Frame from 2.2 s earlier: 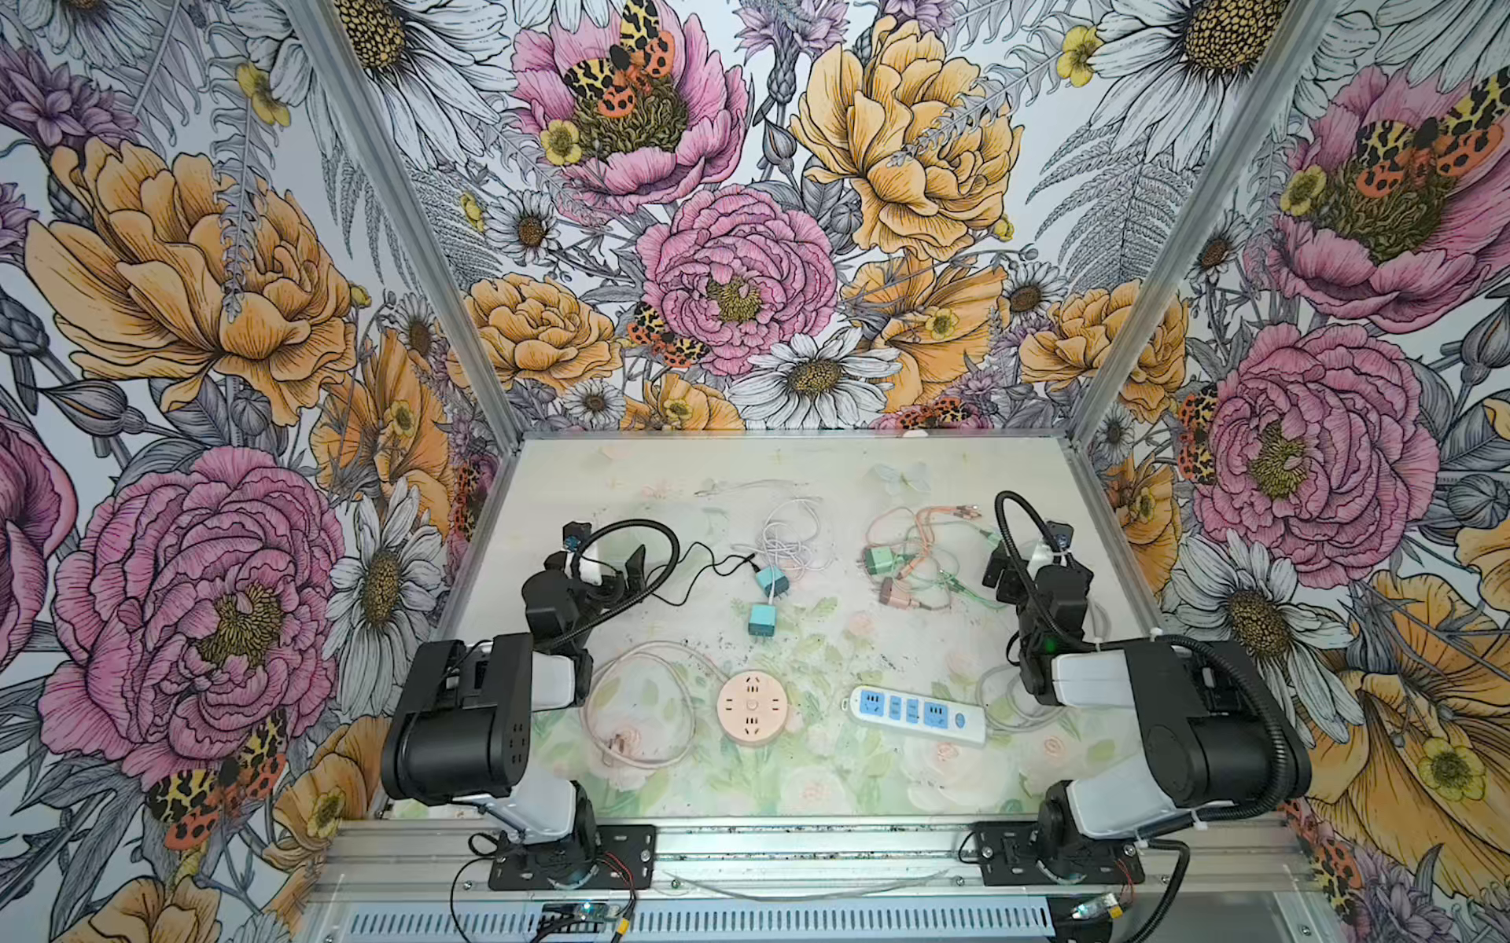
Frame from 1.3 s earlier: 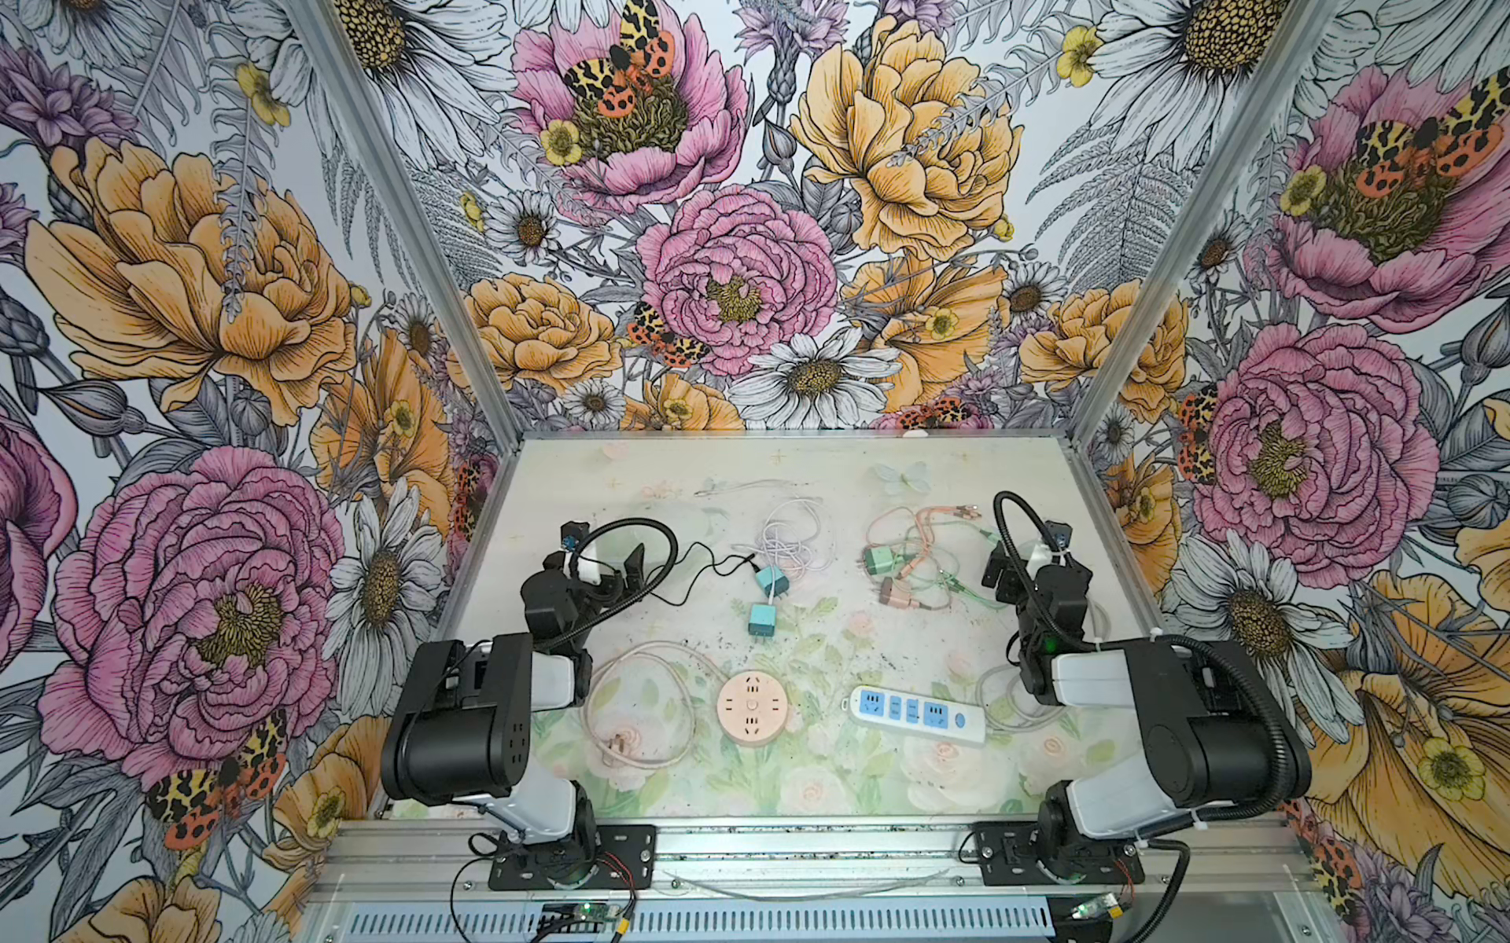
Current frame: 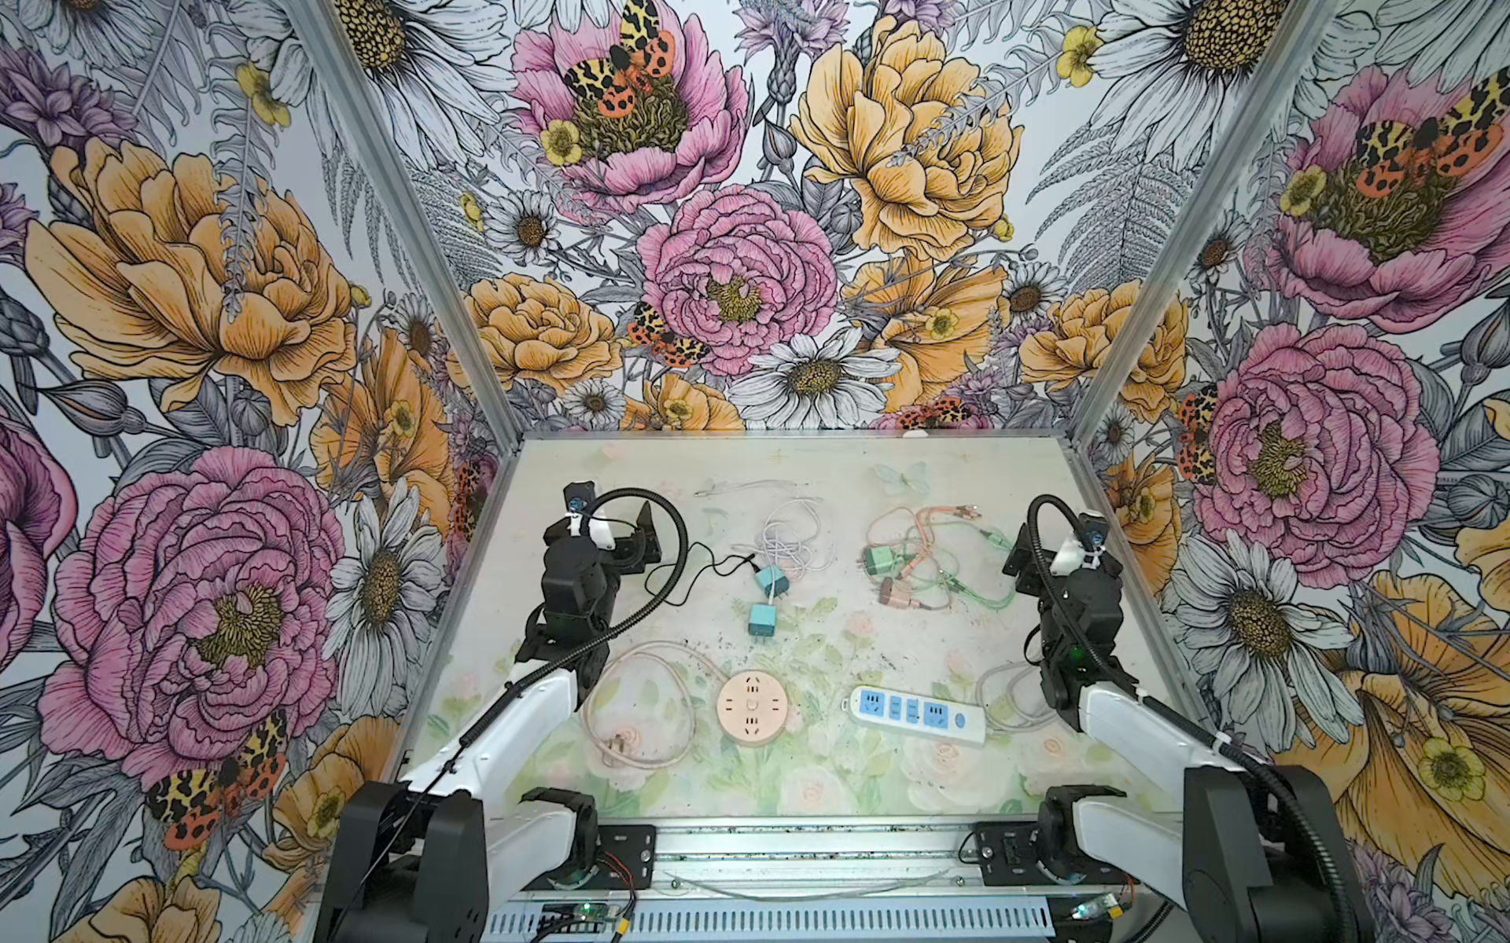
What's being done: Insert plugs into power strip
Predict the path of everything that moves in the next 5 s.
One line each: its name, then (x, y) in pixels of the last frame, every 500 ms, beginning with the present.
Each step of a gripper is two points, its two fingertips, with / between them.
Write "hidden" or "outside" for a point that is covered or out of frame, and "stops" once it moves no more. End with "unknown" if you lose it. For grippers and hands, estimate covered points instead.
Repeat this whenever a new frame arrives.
teal charger with black cable: (771, 580) (771, 580) (771, 580) (771, 580) (771, 580) (771, 580) (771, 580) (771, 580) (771, 580) (735, 571) (706, 567)
left gripper: (590, 507)/(649, 500) (611, 526)/(670, 521) (593, 538)/(648, 534) (600, 552)/(650, 550) (625, 557)/(670, 556) (650, 561)/(689, 562) (672, 563)/(706, 567) (689, 563)/(719, 569) (703, 572)/(720, 576) (681, 561)/(690, 563) (666, 546)/(675, 549)
right gripper: (1024, 521)/(1073, 528) (1002, 494)/(1056, 501) (937, 488)/(991, 495) (876, 490)/(927, 494) (842, 498)/(888, 498) (808, 507)/(849, 502) (790, 515)/(827, 508) (795, 523)/(831, 516) (802, 527)/(837, 520) (809, 535)/(844, 528) (814, 541)/(850, 534)

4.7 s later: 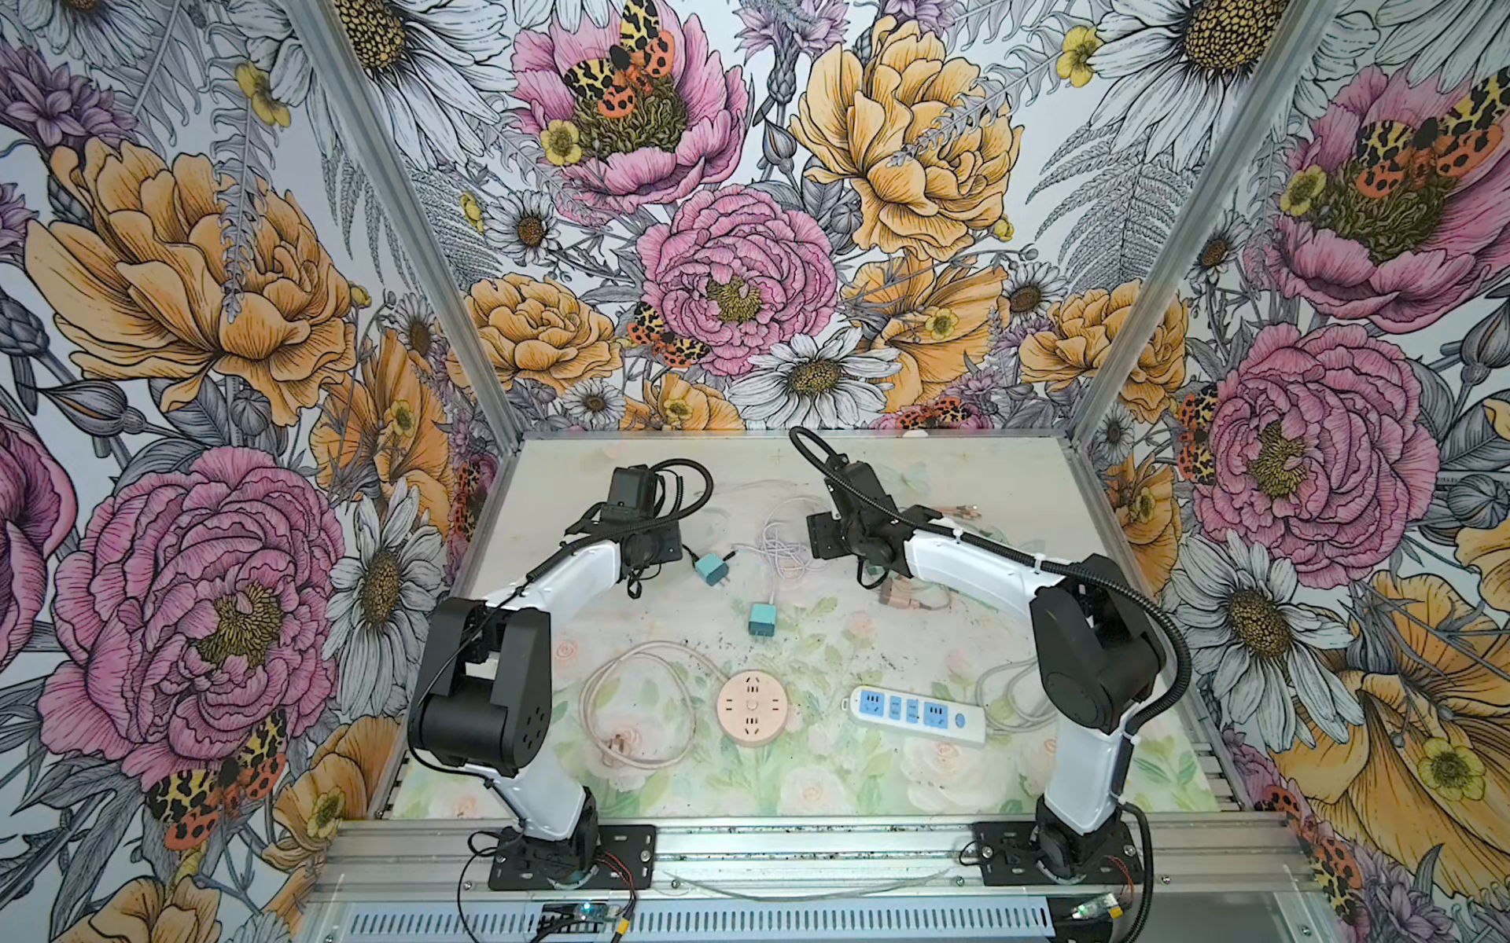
round pink power strip: (753, 705) (753, 705) (753, 705) (753, 705) (753, 705) (753, 705) (748, 703) (724, 688) stops
left gripper: (663, 549)/(672, 552) (668, 545)/(677, 547) (663, 534)/(688, 538) (643, 601)/(673, 606) (651, 651)/(682, 653) (655, 660)/(672, 662) (632, 653)/(642, 655) (606, 651)/(616, 653) (636, 657)/(656, 660) (665, 663)/(697, 668) (667, 706)/(706, 709)
right gripper: (812, 540)/(847, 533) (816, 542)/(852, 535) (819, 547)/(854, 540) (825, 549)/(858, 542) (826, 588)/(853, 575) (817, 635)/(841, 618) (797, 686)/(821, 665) (795, 705)/(819, 684) (795, 689)/(819, 669) (795, 674)/(819, 655) (800, 668)/(824, 649)

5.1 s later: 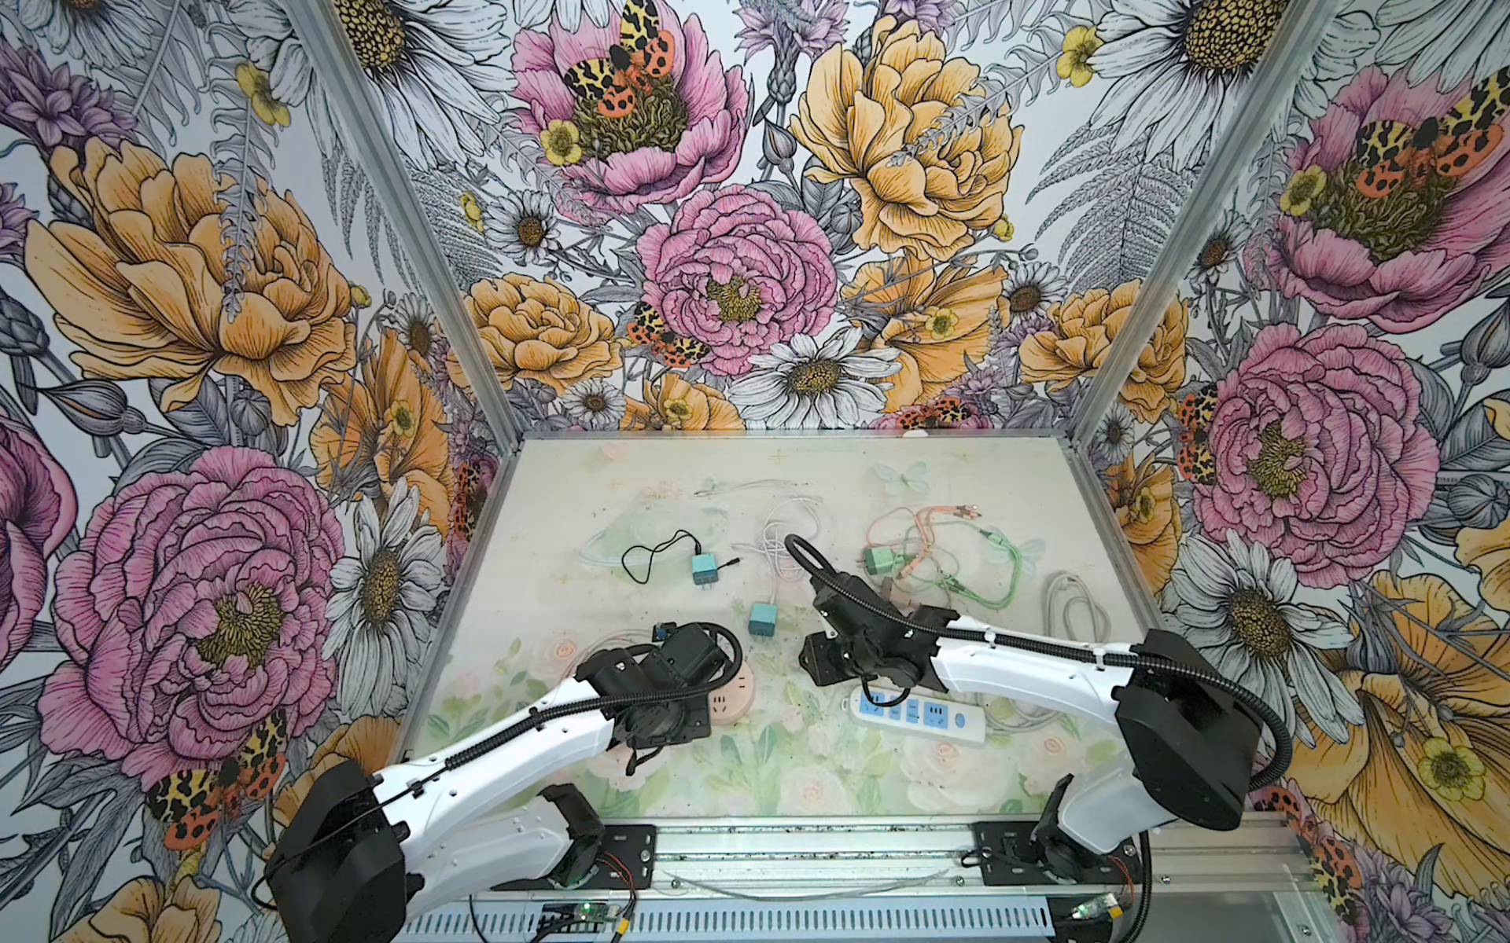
left gripper: (665, 721)/(705, 724) (682, 717)/(717, 717) (684, 699)/(719, 699) (669, 680)/(705, 680) (647, 660)/(684, 660) (630, 646)/(668, 646) (630, 646)/(668, 646) (658, 618)/(692, 617) (689, 587)/(721, 584) (698, 575)/(728, 571) (705, 576)/(730, 575)
right gripper: (802, 667)/(826, 648) (805, 667)/(828, 648) (812, 657)/(835, 638) (797, 645)/(817, 626) (771, 633)/(787, 613) (753, 625)/(765, 604) (755, 625)/(767, 606) (770, 605)/(780, 585) (788, 583)/(795, 562) (821, 574)/(828, 552) (839, 576)/(846, 555)

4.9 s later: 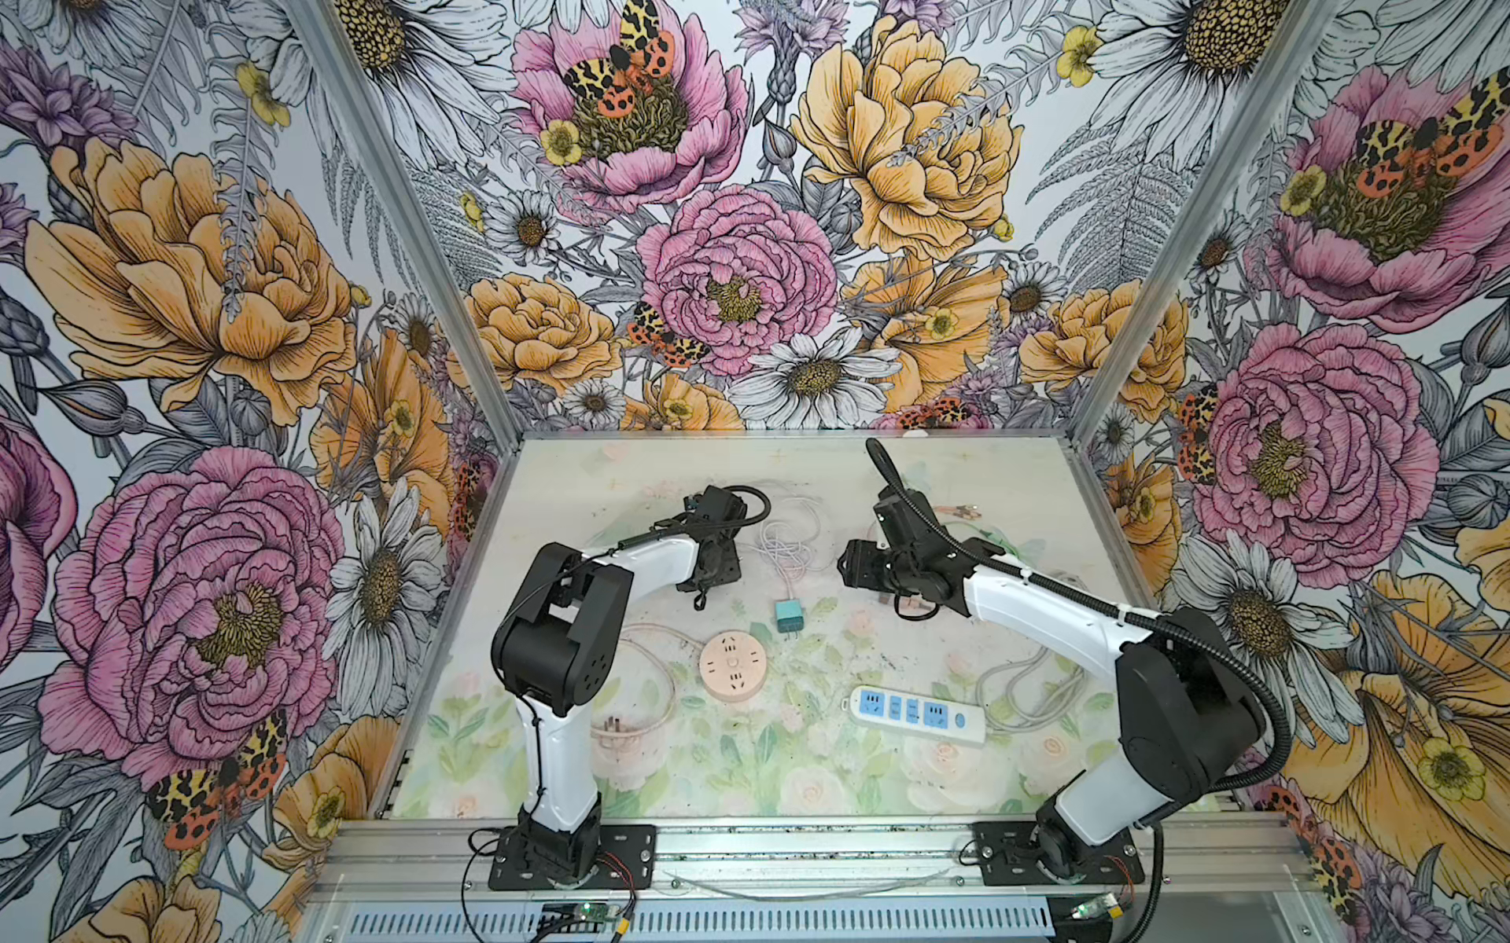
teal charger with black cable: hidden hidden hidden (736, 580) (760, 593) (762, 596) (774, 594) stops
left gripper: (705, 575)/(731, 573) (703, 580)/(724, 580) (707, 582)/(724, 588) (729, 578)/(746, 587) (753, 590)/(769, 602) (755, 594)/(771, 606) (767, 593)/(781, 606) (779, 592)/(790, 606) (780, 595)/(792, 610) (773, 593)/(788, 616) (746, 586)/(766, 610)
right gripper: (840, 575)/(847, 554) (835, 578)/(842, 556) (812, 567)/(813, 552) (790, 573)/(793, 559) (773, 583)/(775, 568) (771, 595)/(770, 578) (778, 598)/(776, 583) stops

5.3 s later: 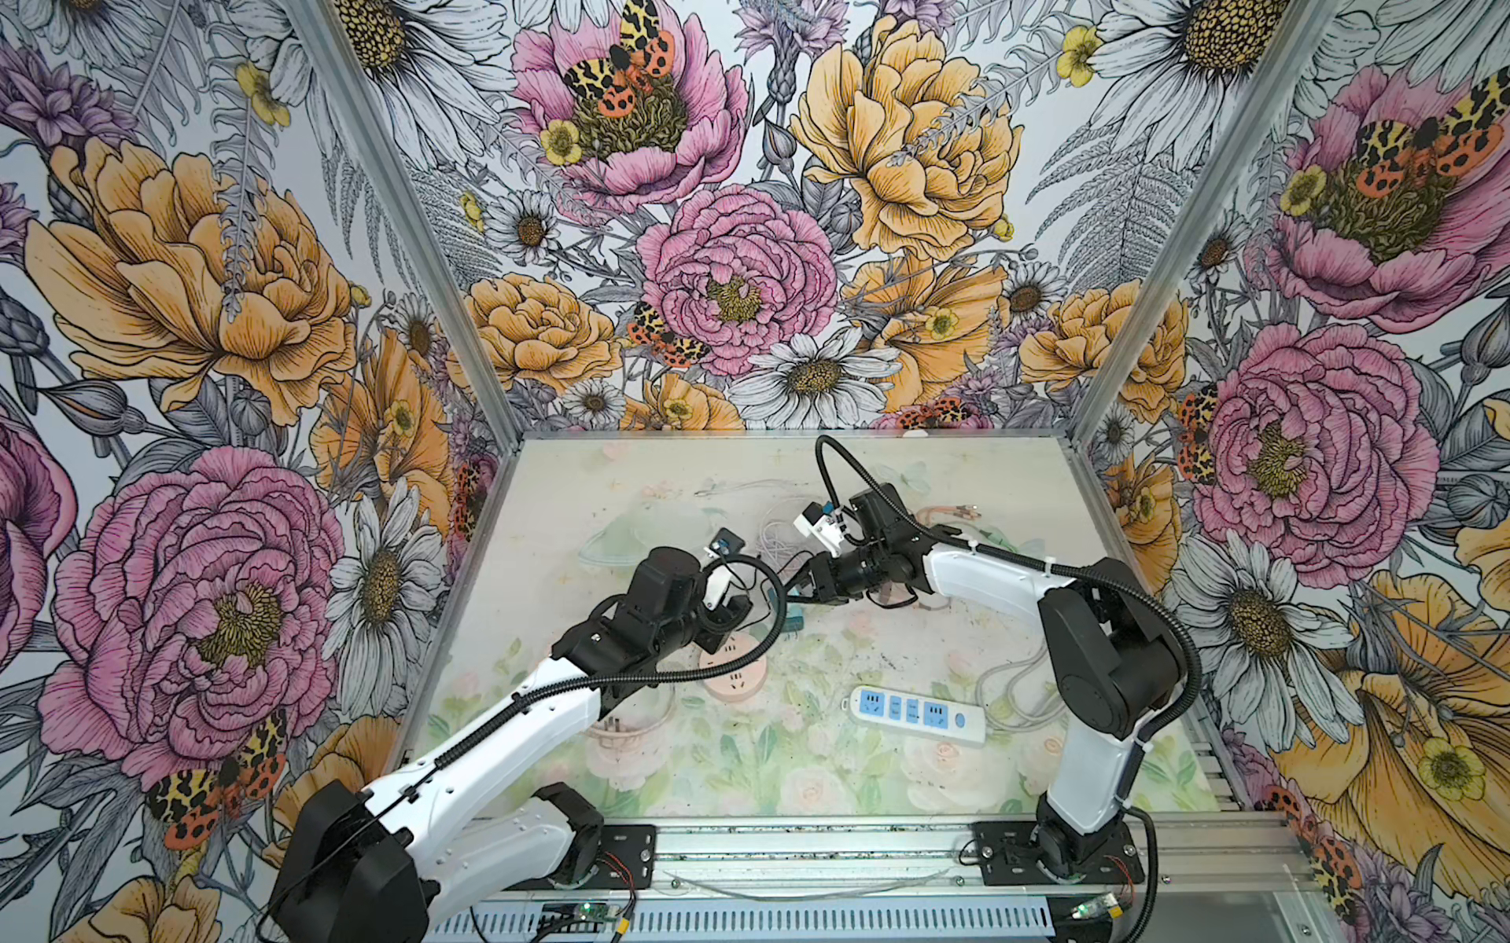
teal charger with black cable: (783, 592) (783, 595) (783, 598) (784, 602) (775, 606) (761, 612) (760, 620) hidden hidden hidden hidden
left gripper: (729, 582)/(753, 606) (728, 581)/(747, 597) (727, 581)/(741, 589) (711, 569)/(720, 571) (654, 545)/(664, 548) (636, 554)/(647, 556) (632, 556)/(644, 559) (632, 556)/(643, 559) (630, 559)/(642, 562) (624, 565)/(636, 568) (611, 572)/(623, 575)
right gripper: (786, 599)/(781, 587) (787, 601)/(783, 590) (789, 604)/(784, 592) (790, 607)/(786, 595) (779, 612)/(774, 600) (765, 618)/(756, 608) (751, 637)/(740, 628) (731, 658)/(719, 651) (725, 662)/(713, 655) stops

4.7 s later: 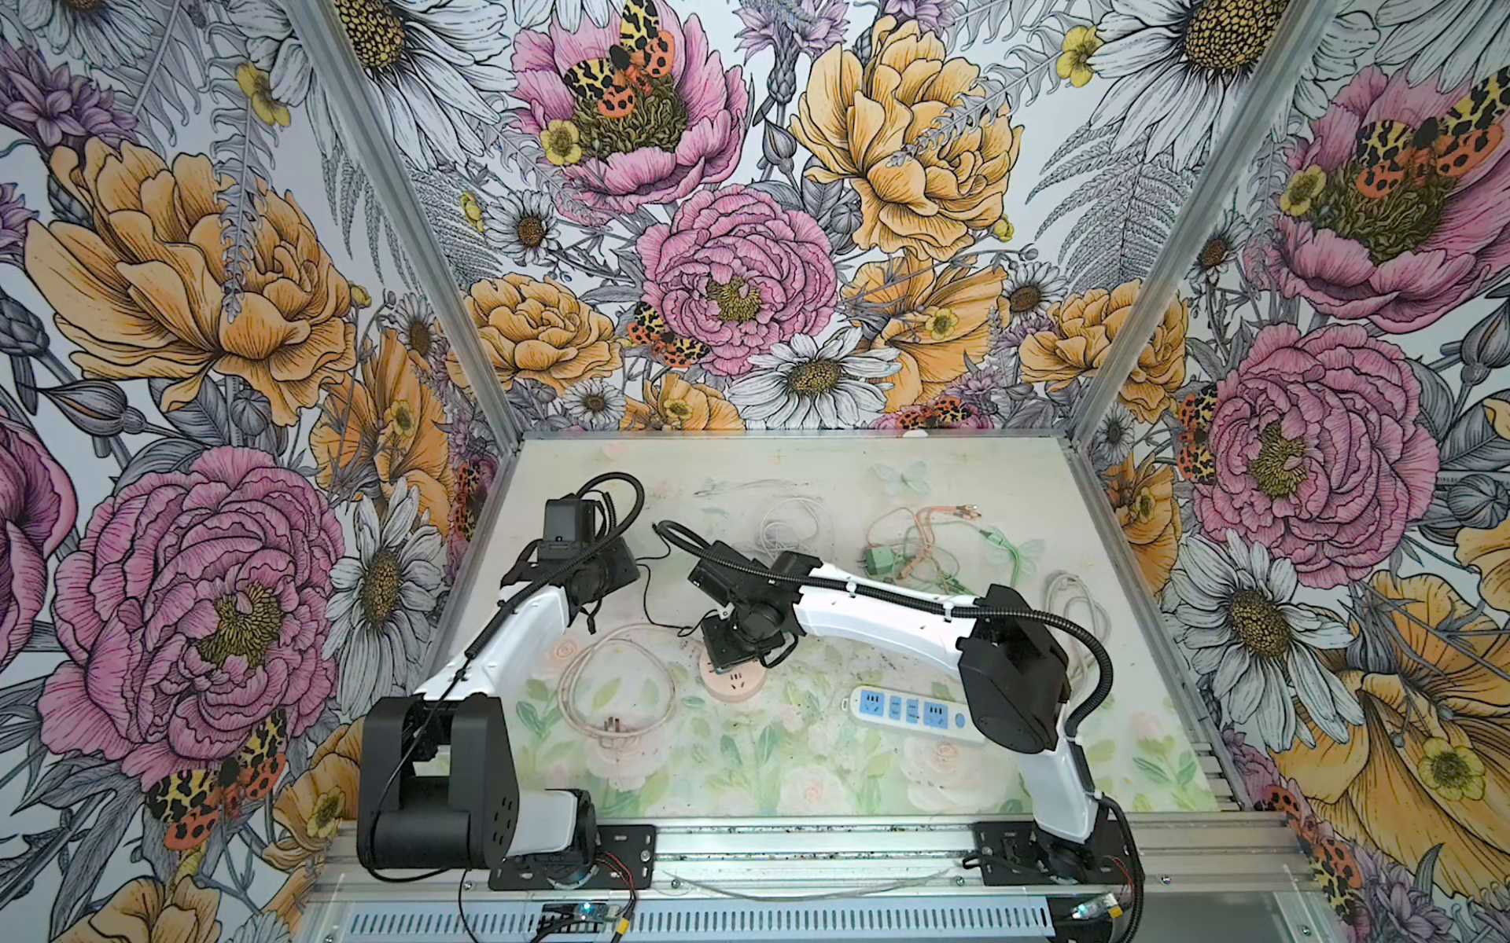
left gripper: (620, 568)/(632, 571) (605, 575)/(617, 577) (599, 579)/(611, 581) (604, 583)/(616, 586) (609, 594)/(620, 596) stops

